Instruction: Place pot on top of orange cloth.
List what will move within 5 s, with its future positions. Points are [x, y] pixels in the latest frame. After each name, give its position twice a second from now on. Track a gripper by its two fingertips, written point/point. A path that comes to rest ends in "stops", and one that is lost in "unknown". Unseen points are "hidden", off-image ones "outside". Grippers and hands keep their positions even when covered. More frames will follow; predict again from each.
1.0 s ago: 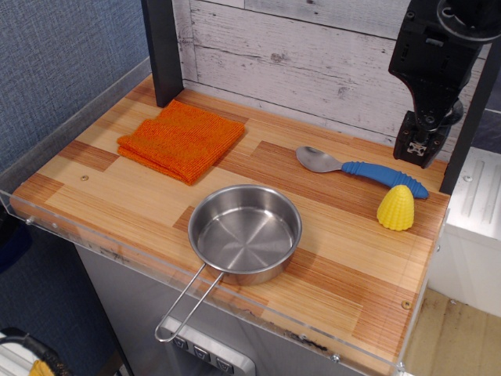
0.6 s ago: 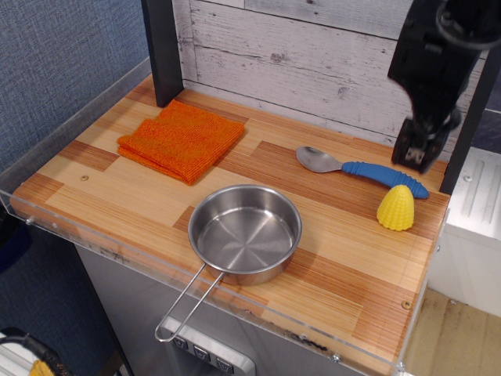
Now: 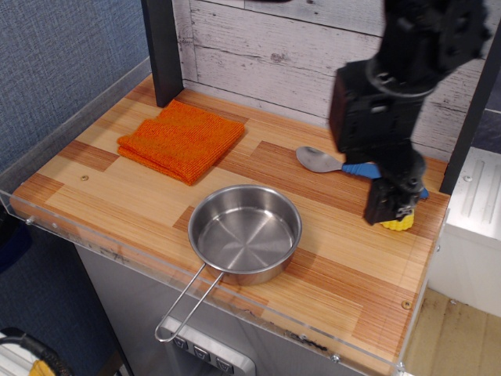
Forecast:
steel pot with wire handle: [243, 237] [243, 237] [243, 237] [243, 237] [247, 237] [250, 230] [250, 216] [202, 166] [173, 138] [170, 131] [171, 137]
black robot gripper: [376, 222]/[404, 184] [301, 271]/[322, 229] [272, 294]/[289, 248] [275, 300]/[291, 255] [274, 298]/[286, 266] [271, 285]/[279, 263] [267, 267]/[275, 246] [218, 214]/[226, 194] [189, 178]/[196, 160] [187, 167]/[194, 149] [187, 172]/[195, 154]

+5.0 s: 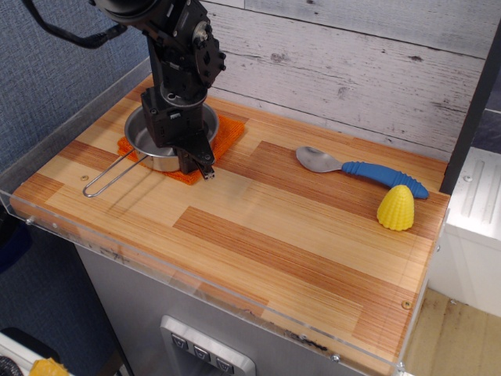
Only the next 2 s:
steel pot with wire handle: [171, 137] [171, 135] [174, 139] [176, 143] [177, 146]
folded orange cloth: [182, 140] [184, 138] [186, 142] [188, 147] [190, 150]
black robot gripper: [187, 172]/[195, 154] [190, 176]/[199, 148] [195, 184]/[206, 148] [196, 173]/[207, 137] [197, 166]/[208, 130]

